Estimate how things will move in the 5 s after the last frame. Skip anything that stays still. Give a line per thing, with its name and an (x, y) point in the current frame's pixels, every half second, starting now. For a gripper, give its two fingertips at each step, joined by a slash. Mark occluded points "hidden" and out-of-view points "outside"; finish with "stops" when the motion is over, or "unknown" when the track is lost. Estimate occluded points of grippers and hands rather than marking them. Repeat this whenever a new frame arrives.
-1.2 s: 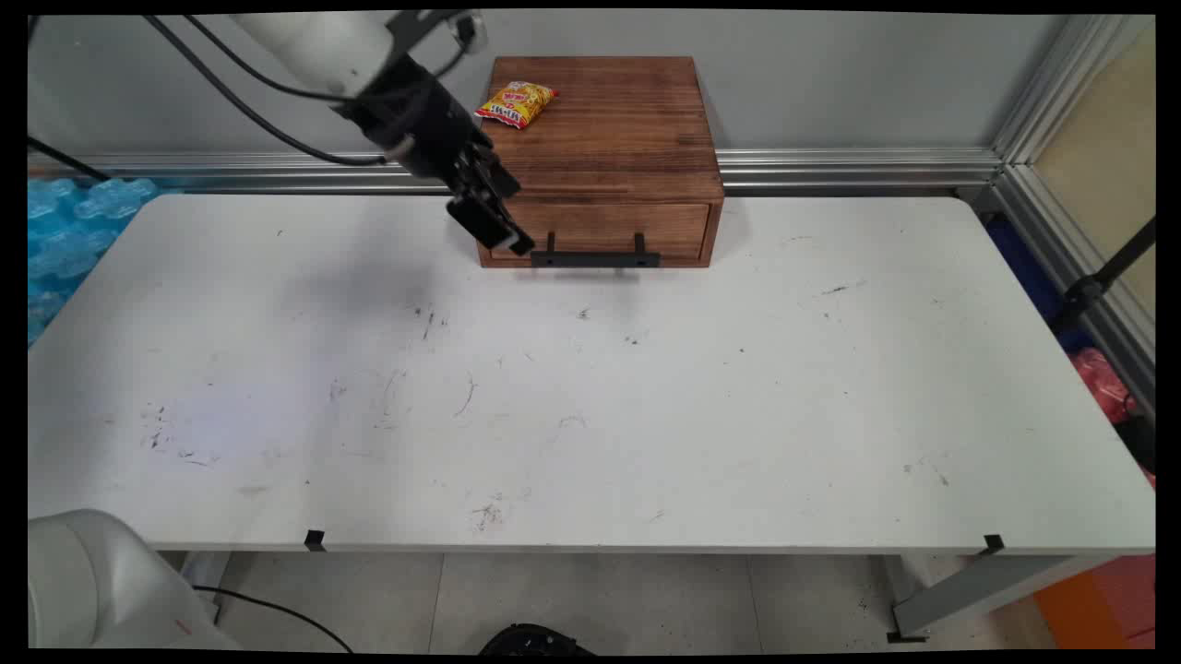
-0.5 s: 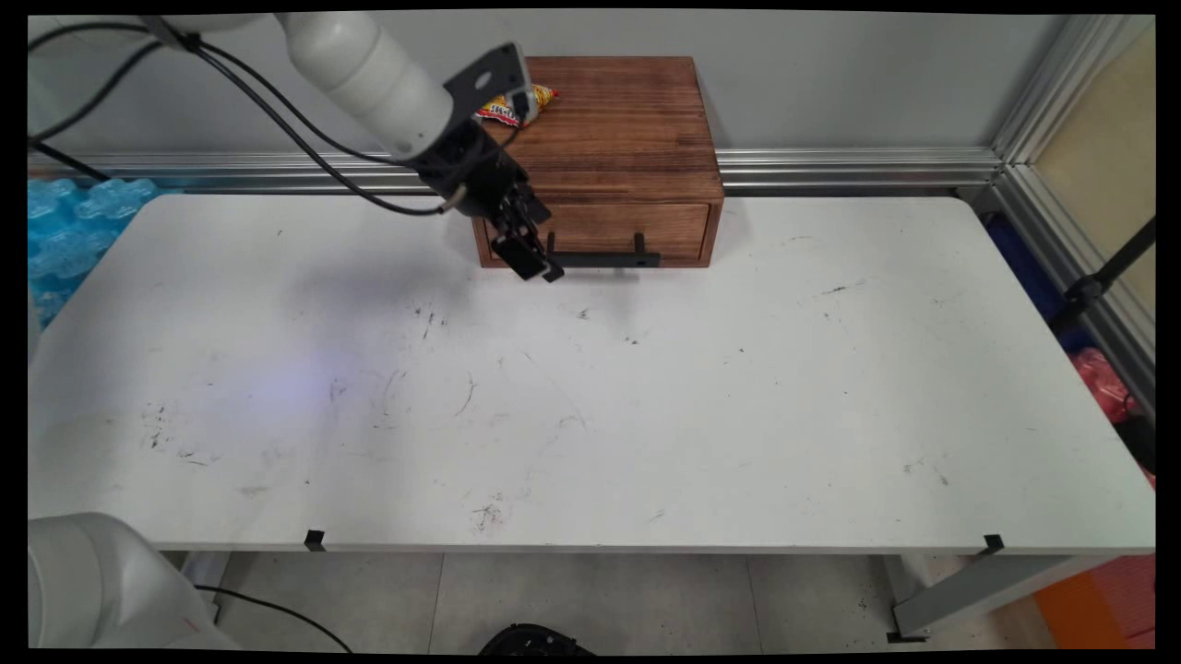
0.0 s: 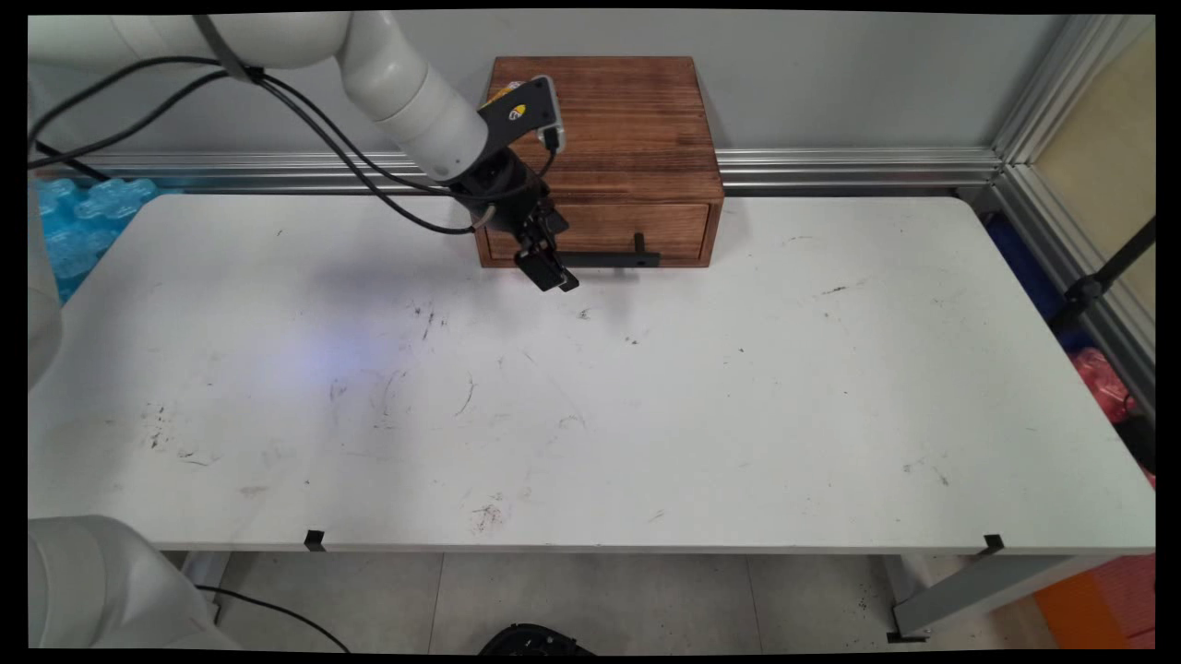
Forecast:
black robot gripper: (570, 284)/(561, 227) (585, 282)/(574, 229) (599, 276)/(588, 223) (596, 281)/(586, 229) (592, 289)/(584, 237) (589, 297)/(583, 245) (587, 306)/(582, 254) (591, 314)/(584, 261) (596, 321)/(588, 267) (601, 329)/(592, 274) (603, 339)/(594, 283)

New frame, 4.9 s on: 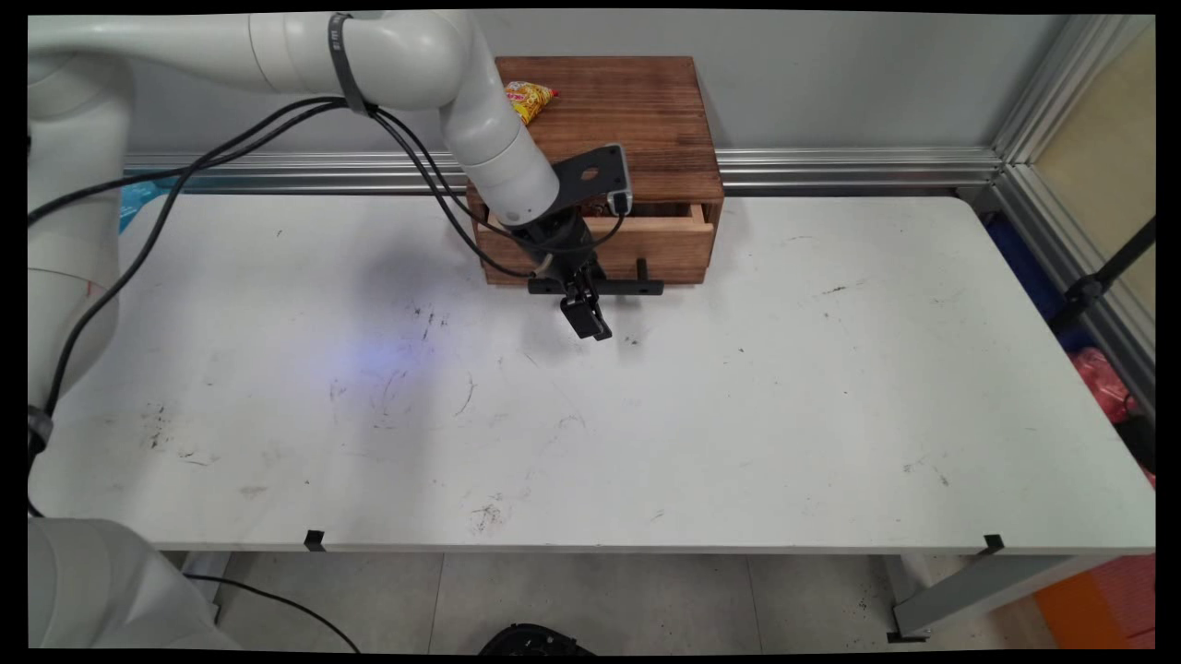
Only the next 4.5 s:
wooden drawer with black handle: (596, 242) (596, 248) (596, 255) (596, 259) (596, 264) (596, 269) (596, 277) (596, 285) (595, 296) (594, 303)
blue snack packet: hidden (590, 214) (590, 221) (590, 227) (590, 233) (590, 240) (590, 249) (590, 261) (588, 277) (587, 286)
black robot gripper: (603, 336)/(594, 280) (601, 350)/(592, 292) (598, 363)/(590, 303) (600, 375)/(592, 312) (603, 386)/(594, 321) (607, 398)/(597, 331) (614, 413)/(602, 345) (616, 432)/(604, 361) (614, 456)/(602, 382) (611, 470)/(600, 395)

